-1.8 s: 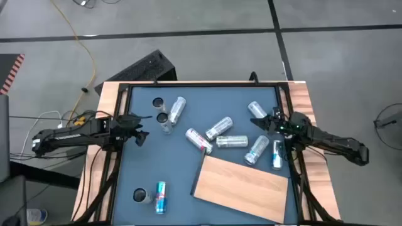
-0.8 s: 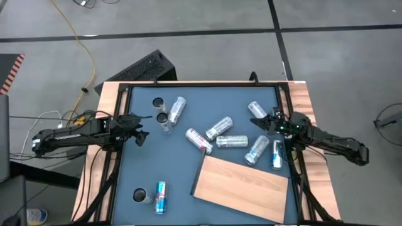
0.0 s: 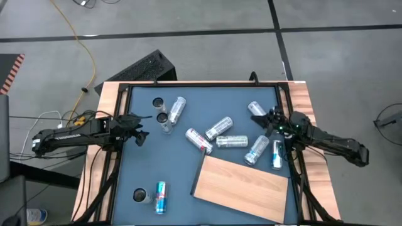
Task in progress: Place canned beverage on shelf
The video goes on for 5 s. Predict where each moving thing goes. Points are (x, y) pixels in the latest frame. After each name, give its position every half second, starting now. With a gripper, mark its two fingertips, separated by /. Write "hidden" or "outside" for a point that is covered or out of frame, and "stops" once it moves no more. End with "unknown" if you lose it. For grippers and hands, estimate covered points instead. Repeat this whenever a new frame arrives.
robot's right gripper: (251, 118)/(251, 118) (254, 111)/(254, 111) (274, 98)/(274, 98) (271, 94)/(274, 91) (265, 99)/(274, 92) (255, 108)/(263, 101) (256, 108)/(264, 101) (252, 109)/(262, 103) (252, 118)/(262, 112) (259, 116)/(269, 111) (259, 121)/(269, 116)

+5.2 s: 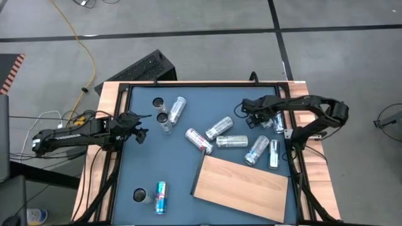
silver beverage can: (260, 115) (259, 115) (245, 103) (226, 123) (227, 151) (219, 159) (214, 159) stops
robot's right gripper: (258, 121)/(268, 116) (259, 120)/(266, 116) (240, 105)/(247, 101) (221, 137)/(224, 128) (226, 163)/(225, 153) (218, 169)/(217, 159) (207, 166)/(209, 156) (208, 164)/(210, 155) stops

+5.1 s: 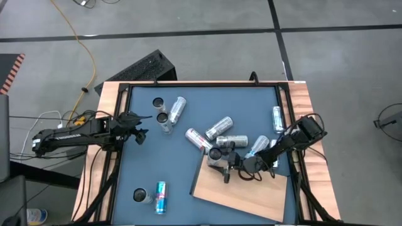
robot's right gripper: (209, 164)/(212, 152) (216, 164)/(218, 151) (222, 158)/(225, 144) (223, 160)/(224, 145) (217, 161)/(216, 146) (215, 160)/(215, 145) (215, 160)/(215, 146) (212, 163)/(212, 148) (212, 161)/(213, 148) (214, 166)/(214, 156) (218, 182)/(214, 172)

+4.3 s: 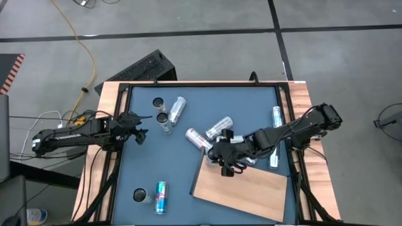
silver beverage can: (213, 157) (213, 162) (214, 168) (214, 172) (215, 172) (215, 173) (216, 173) (216, 173) (216, 173) (216, 177) (217, 182)
robot's right gripper: (213, 161)/(213, 151) (217, 179)/(214, 169) (217, 181)/(214, 169) (215, 177)/(213, 164) (216, 178)/(215, 163) (216, 177)/(215, 160) (224, 177)/(231, 162) (216, 181)/(225, 166) (212, 177)/(222, 164) (211, 172)/(220, 161) (213, 178)/(218, 169)

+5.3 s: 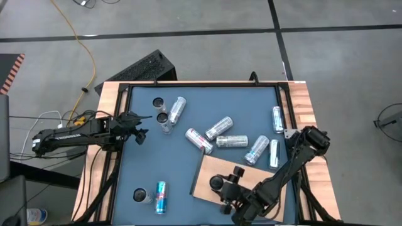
silver beverage can: (217, 184) (215, 183) (213, 183) (211, 182) (210, 179) (210, 176) (210, 174) stops
robot's right gripper: (213, 186)/(216, 176) (211, 187)/(212, 176) (211, 187)/(210, 176) (209, 186)/(206, 176) (211, 185)/(208, 175) (210, 184)/(207, 173) (210, 180)/(207, 168) (210, 180)/(207, 167) (212, 185)/(208, 168) (214, 180)/(213, 164) (219, 179)/(224, 164)

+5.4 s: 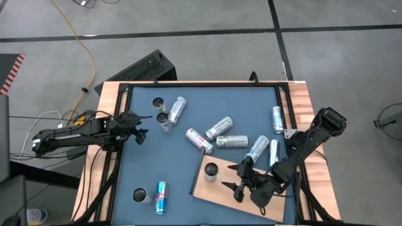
silver beverage can: (211, 172) (211, 172) (211, 172) (211, 172) (211, 172) (211, 172) (211, 176) (212, 185) (208, 190) stops
robot's right gripper: (222, 182)/(227, 168) (217, 176)/(223, 161) (212, 174)/(218, 157) (204, 174)/(211, 158) (205, 175)/(212, 160) (206, 174)/(212, 161) (207, 176)/(211, 166) (210, 190)/(210, 179) (206, 196)/(204, 184) stops

